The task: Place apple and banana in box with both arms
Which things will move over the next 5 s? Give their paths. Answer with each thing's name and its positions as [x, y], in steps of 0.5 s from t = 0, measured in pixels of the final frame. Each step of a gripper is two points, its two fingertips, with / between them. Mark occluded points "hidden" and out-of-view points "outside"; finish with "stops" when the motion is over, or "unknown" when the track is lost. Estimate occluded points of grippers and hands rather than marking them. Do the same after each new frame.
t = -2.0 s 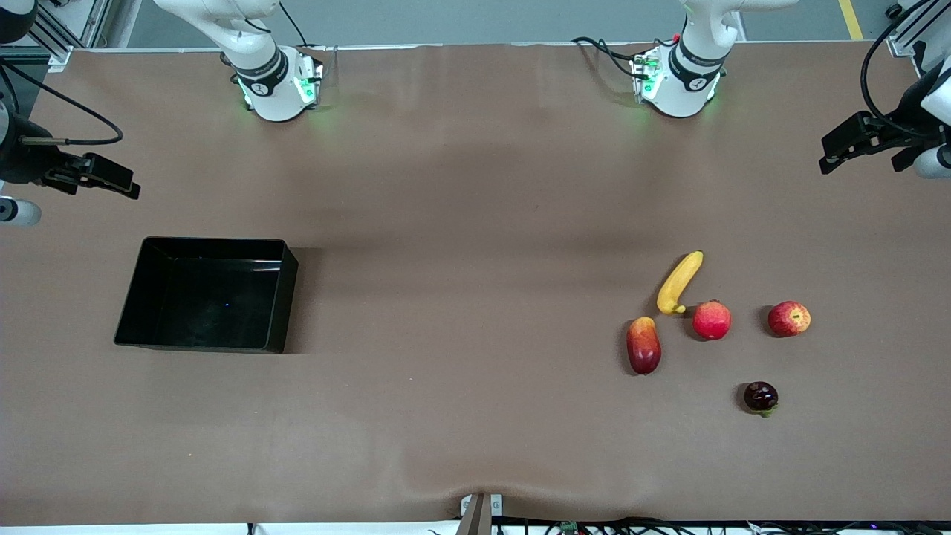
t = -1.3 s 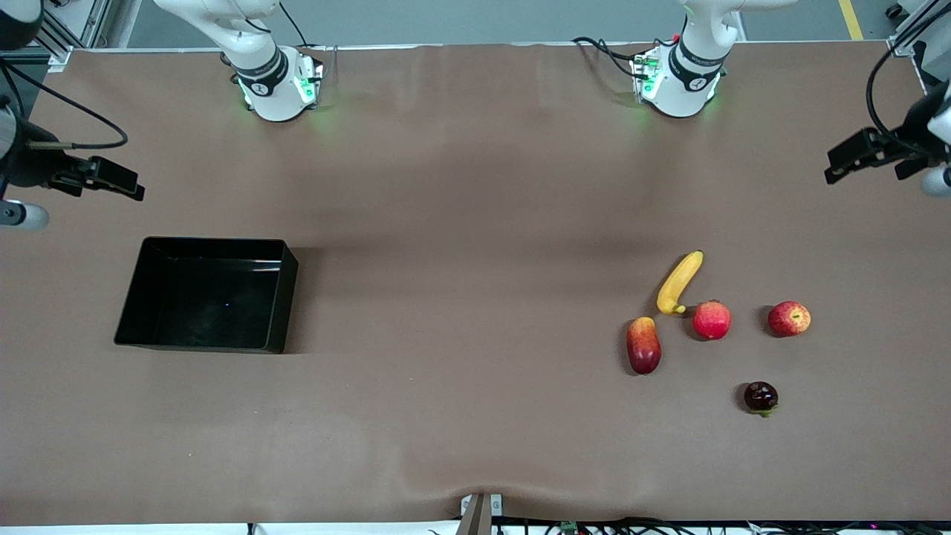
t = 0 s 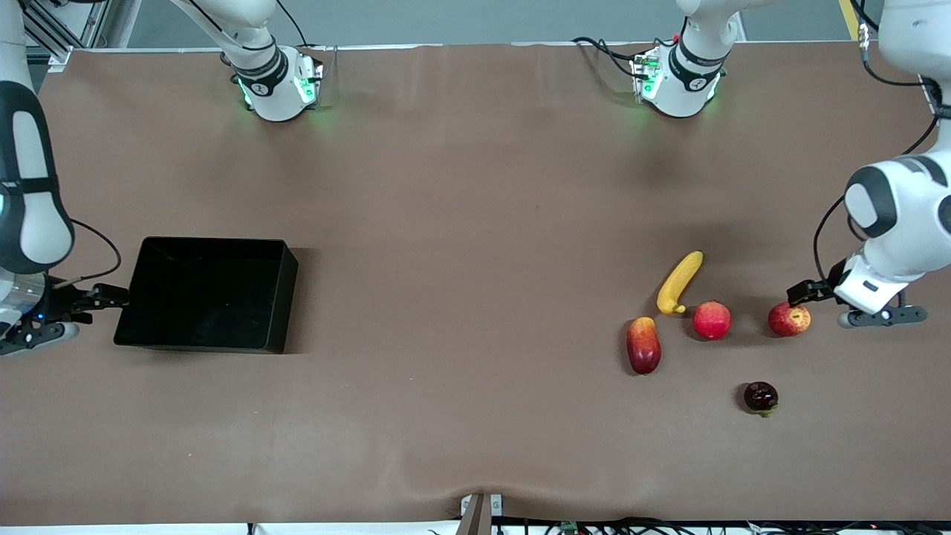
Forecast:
black box: [207, 294] [207, 294] [207, 294] [207, 289] [208, 279] [240, 277] [285, 278] [377, 275] [447, 266] [494, 253] [528, 246]
red-yellow apple: [789, 318] [789, 318] [789, 318] [801, 316] [822, 312] [823, 293] [816, 267] [791, 269] [773, 269] [759, 270] [745, 271]
robot's left gripper: [794, 304]/[837, 300] [780, 312]/[822, 309] [773, 317]/[814, 314] [777, 319]/[807, 318] [802, 314]/[837, 317] [817, 273]/[857, 279] [798, 262]/[839, 265] [773, 263]/[813, 265] [754, 264]/[794, 264] [733, 265]/[772, 263] [728, 267]/[768, 265]
robot's right gripper: [90, 318]/[130, 305] [114, 322]/[153, 310] [130, 308]/[166, 301] [146, 304]/[154, 303] [146, 302]/[147, 302] [134, 304]/[135, 303] [215, 306]/[217, 305] [304, 295]/[306, 295] [371, 277]/[373, 277] [424, 258]/[425, 258] [461, 246]/[463, 246]

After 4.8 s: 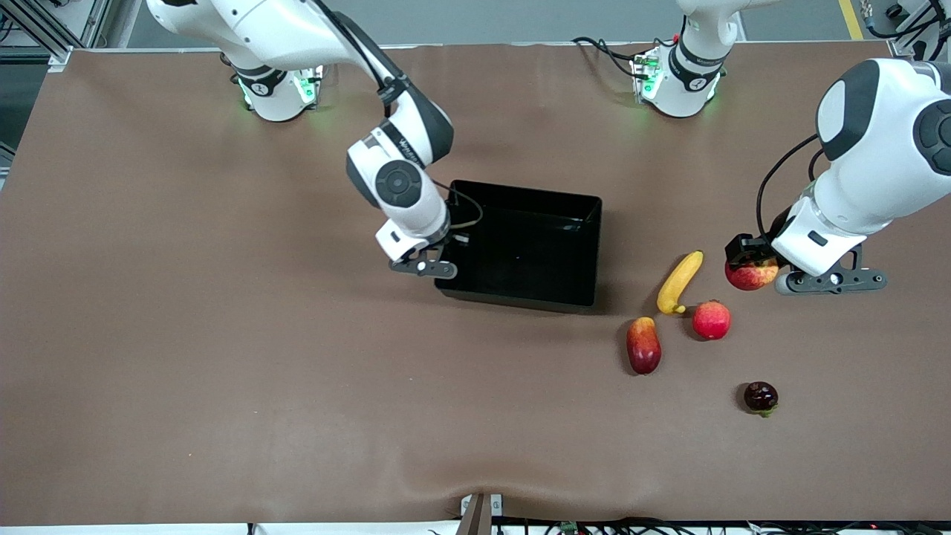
red-yellow apple: [752, 270] [736, 272] [721, 273] [685, 273] [648, 273] hidden hidden hidden hidden hidden [562, 256]
robot's left gripper: [733, 266]/[772, 265] [717, 267]/[756, 264] [702, 270]/[740, 266] [680, 274]/[718, 268] [641, 274]/[677, 265] [586, 273]/[620, 260] [566, 262]/[596, 249] [555, 261]/[583, 250] [547, 260]/[574, 251] [548, 270]/[585, 256] [596, 288]/[641, 271]
robot's right gripper: [446, 249]/[447, 249] [462, 244]/[475, 247] [448, 241]/[485, 249] [415, 251]/[455, 259] [291, 276]/[336, 278] [164, 247]/[214, 239] [103, 185]/[163, 175] [84, 186]/[143, 178] [75, 187]/[135, 180] [73, 200]/[133, 194] [69, 208]/[126, 205]

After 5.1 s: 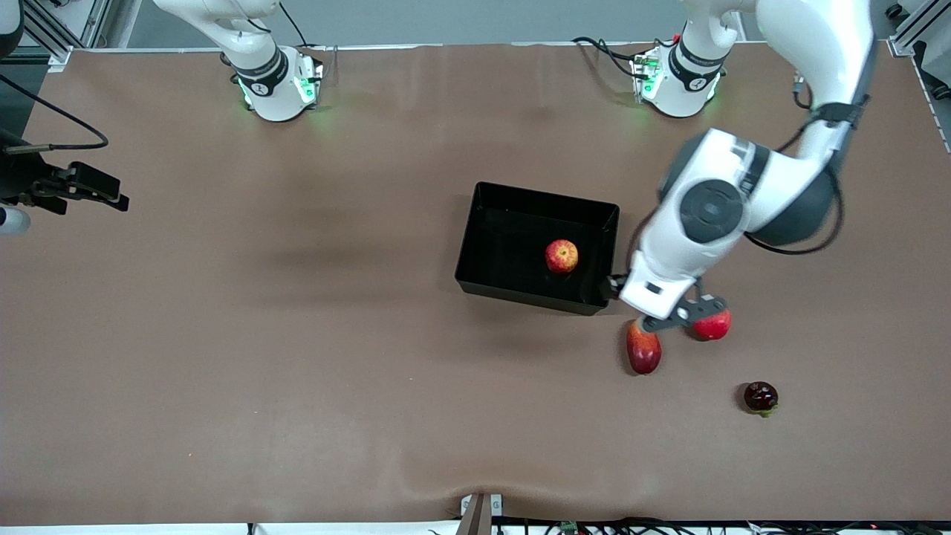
yellow banana: hidden [679, 282] [679, 282] [679, 282] [679, 281] [680, 279] [680, 256] [612, 240] [530, 235] [505, 236] [504, 237]
robot's left gripper: [617, 295]/[664, 283] [660, 315]/[705, 316] [657, 313]/[693, 313] [664, 309]/[692, 309] [669, 309]/[684, 309] [673, 311]/[681, 311] [678, 291]/[686, 291] [612, 274]/[620, 272] [524, 272]/[531, 268] [504, 267]/[511, 264] [497, 275]/[508, 271]

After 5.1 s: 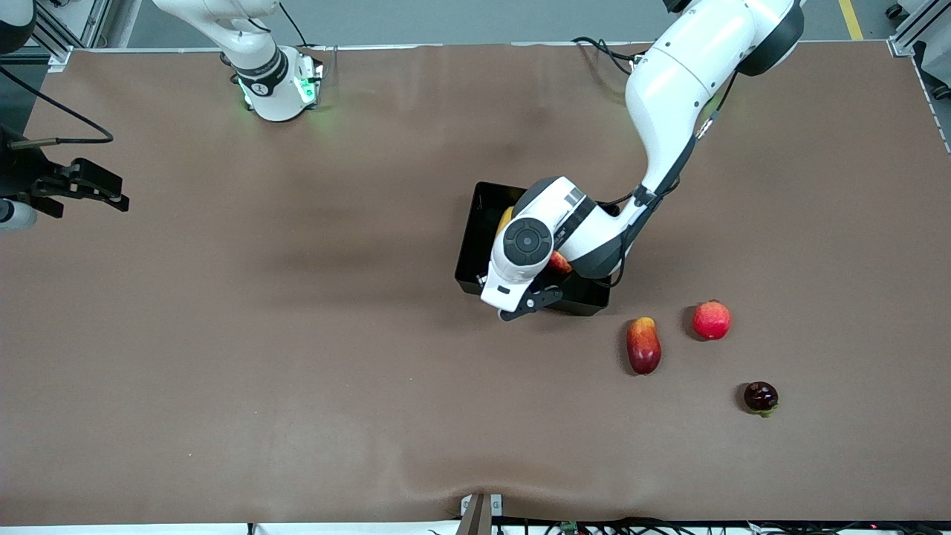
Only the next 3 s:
robot's left gripper: [495, 279]/[514, 271] [486, 288]/[524, 272] [546, 298]/[588, 277] [664, 300]/[711, 276] [747, 276]/[800, 254] [776, 255]/[835, 241] [808, 195]/[867, 184]
robot's right gripper: [64, 211]/[125, 205] [73, 209]/[133, 202] [73, 208]/[133, 201] [75, 201]/[134, 195] stops

